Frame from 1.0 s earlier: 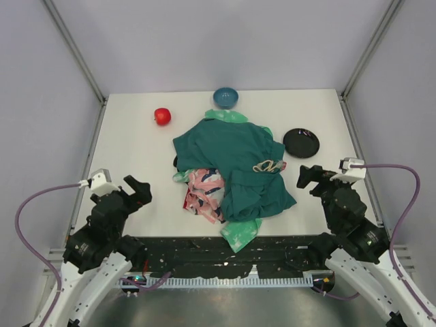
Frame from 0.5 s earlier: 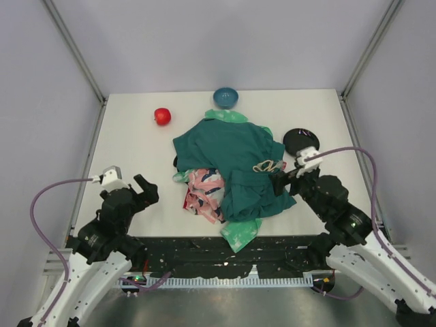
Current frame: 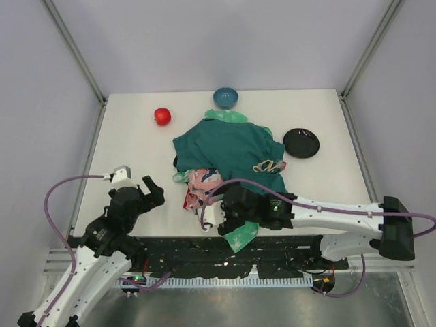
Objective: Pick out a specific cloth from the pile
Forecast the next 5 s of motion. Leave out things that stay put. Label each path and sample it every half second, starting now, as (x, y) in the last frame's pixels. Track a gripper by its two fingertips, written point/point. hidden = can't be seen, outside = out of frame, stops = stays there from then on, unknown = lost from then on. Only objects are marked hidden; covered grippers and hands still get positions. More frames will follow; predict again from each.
black cloth: (201, 170) (201, 170) (201, 168) (201, 168) (201, 170) (201, 170) (201, 170) (196, 166) (165, 147) (110, 131) (105, 174)
teal drawstring shorts: (236, 165) (236, 165) (234, 158) (234, 154) (234, 151) (233, 152) (232, 152) (235, 152) (237, 153) (232, 157) (233, 161)
pink patterned cloth: (206, 194) (206, 193) (202, 185) (203, 167) (212, 144) (224, 150) (226, 153) (227, 158) (225, 164) (219, 170) (217, 171)
red cloth: (208, 191) (208, 191) (207, 189) (205, 188) (203, 188) (203, 188) (203, 188) (199, 184) (195, 177) (196, 186) (196, 186)
left gripper: (146, 177)/(162, 190) (147, 176)/(163, 190) (144, 178)/(161, 189) (144, 177)/(161, 189) (153, 170)/(170, 184) (153, 144)/(170, 163) (172, 152)/(177, 162) (172, 142)/(174, 148) (136, 106)/(138, 111) (65, 65)/(69, 70) (78, 120)/(82, 125)
right gripper: (223, 232)/(220, 213) (215, 234)/(213, 217) (209, 215)/(207, 205) (207, 172)/(209, 167) (233, 130)/(236, 125) (240, 131)/(242, 126) (246, 136)/(247, 130) (245, 143)/(245, 137) (238, 152)/(239, 146) (230, 161)/(231, 155) (241, 168)/(239, 156)

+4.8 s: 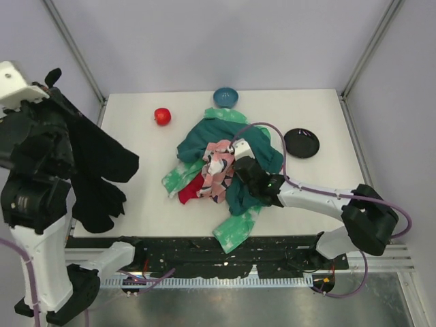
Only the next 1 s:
black cloth: (94, 162) (121, 191) (121, 191)
teal drawstring shorts: (232, 157) (234, 167) (236, 169)
pink patterned cloth: (217, 170) (216, 173) (210, 187)
left gripper: (53, 89)/(58, 93) (112, 163)/(116, 169) (102, 152)/(123, 160)
right gripper: (232, 161)/(233, 154) (253, 179)/(249, 159) (286, 176)/(296, 155)

